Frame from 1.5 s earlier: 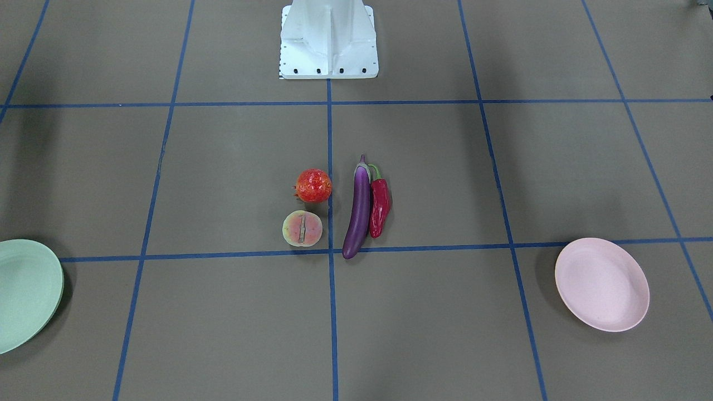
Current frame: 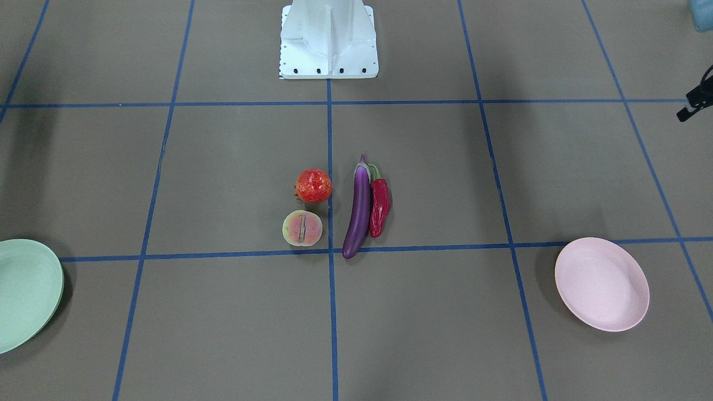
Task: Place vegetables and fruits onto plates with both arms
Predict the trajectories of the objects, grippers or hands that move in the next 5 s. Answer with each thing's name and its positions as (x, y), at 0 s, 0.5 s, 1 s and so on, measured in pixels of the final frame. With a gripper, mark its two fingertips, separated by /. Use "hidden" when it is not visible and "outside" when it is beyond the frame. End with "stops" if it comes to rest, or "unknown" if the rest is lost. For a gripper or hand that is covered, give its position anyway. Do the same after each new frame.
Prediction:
purple eggplant: (359, 209) (359, 209) (359, 209) (359, 209) (359, 209) (359, 209) (359, 209) (359, 209) (355, 209) (389, 209) (447, 211)
robot's left gripper: outside/(681, 119) (627, 160)/(590, 153) (521, 178)/(484, 170) (437, 204)/(397, 197) (385, 229)/(348, 218) (373, 232)/(338, 221) (370, 238)/(336, 227) (366, 241)/(334, 231) (358, 240)/(341, 235) (365, 226)/(348, 222) (439, 232)/(420, 232)
robot's right gripper: outside outside outside outside outside (1, 157)/outside (1, 157)/outside (7, 161)/outside (31, 168)/outside (63, 174)/(24, 185) (132, 180)/(92, 189)

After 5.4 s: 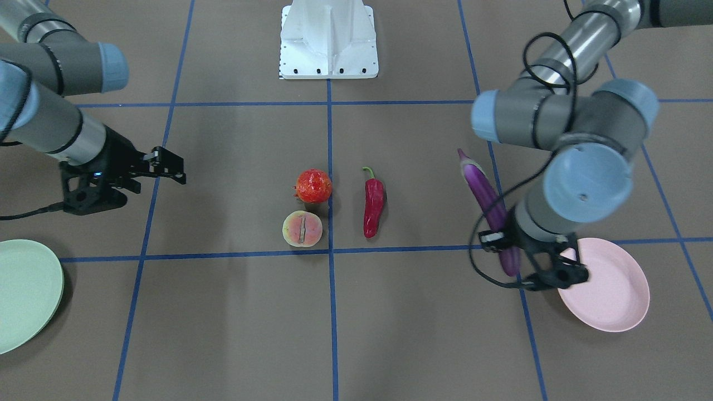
purple eggplant: (490, 213) (536, 234) (582, 255) (600, 262) stops
pink-yellow peach: (302, 228) (302, 228) (302, 228) (302, 228) (302, 228) (302, 228) (302, 228) (302, 228) (265, 243) (205, 268) (146, 292)
robot's left gripper: (528, 248)/(509, 252) (607, 274)/(593, 282) (619, 285)/(606, 294) (626, 289)/(608, 300) (635, 286)/(603, 305) (631, 286)/(599, 305) (630, 286)/(599, 305) (629, 285)/(598, 303) (623, 287)/(591, 306) (536, 268)/(504, 287) (443, 231)/(410, 246)
robot's right gripper: (196, 181)/(154, 190) (250, 180)/(209, 188) (265, 179)/(225, 186) (274, 186)/(235, 192) (298, 220)/(261, 222) (307, 231)/(272, 229) (313, 227)/(279, 224) (318, 233)/(284, 229) (318, 234)/(289, 229) (299, 246)/(270, 241) (159, 298)/(127, 290)

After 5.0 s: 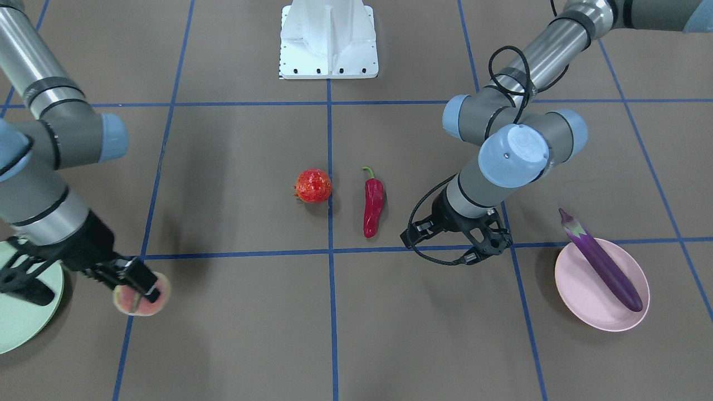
red chili pepper: (373, 205) (373, 205) (373, 205) (372, 205) (367, 206) (432, 233) (513, 261) (595, 282) (599, 284) stops
robot's left gripper: (440, 229)/(406, 244) (413, 213)/(377, 223) (388, 203)/(352, 210) (391, 202)/(354, 205) (376, 202)/(355, 203) (401, 220)/(387, 221) (517, 254)/(505, 260) (608, 277)/(599, 287) (625, 269)/(599, 295) (619, 266)/(594, 294) (619, 266)/(594, 294)
robot's right gripper: (147, 301)/(115, 293) (9, 316)/outside outside outside outside (111, 265)/(69, 262) (216, 220)/(179, 219) (245, 201)/(208, 202) (288, 186)/(253, 187) (316, 177)/(281, 177) (326, 180)/(292, 179)

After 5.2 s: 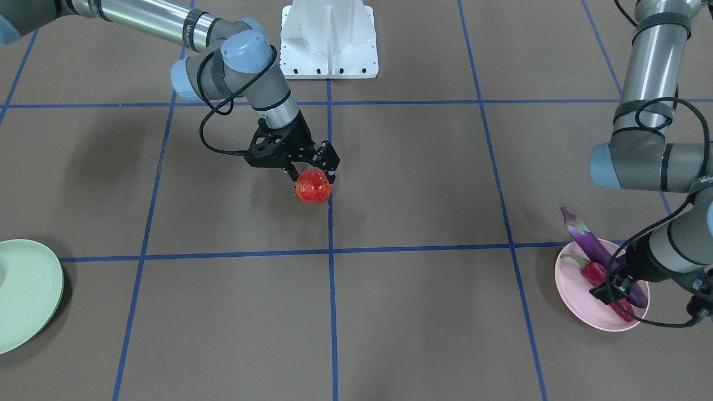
red pomegranate: (313, 186) (313, 189) (284, 203) (192, 243) (101, 283) (37, 296) (6, 291) (17, 279) (28, 266) stops
robot's left gripper: (618, 266)/(594, 294) (617, 265)/(593, 294) (616, 264)/(592, 293) (604, 260)/(581, 288) (594, 239)/(571, 266) (591, 228)/(568, 253) (591, 221)/(566, 246) (613, 200)/(581, 214) (663, 178)/(625, 181) (701, 160)/(662, 160) outside/(685, 148)
robot's right gripper: (332, 183)/(298, 181) (333, 185)/(300, 182) (329, 188)/(303, 186) (281, 220)/(254, 214) (139, 280)/(111, 267) (26, 298)/outside (17, 292)/outside (2, 278)/outside outside outside outside

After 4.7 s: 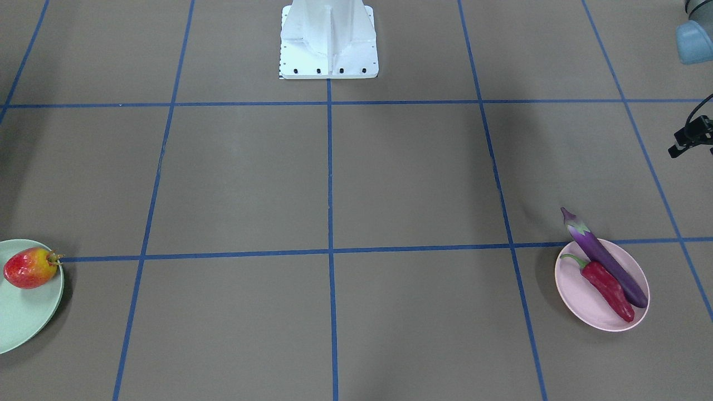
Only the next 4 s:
robot's left gripper: (711, 155)/(673, 155) outside/(687, 145) outside/(687, 142) outside/(700, 138) outside outside outside stops

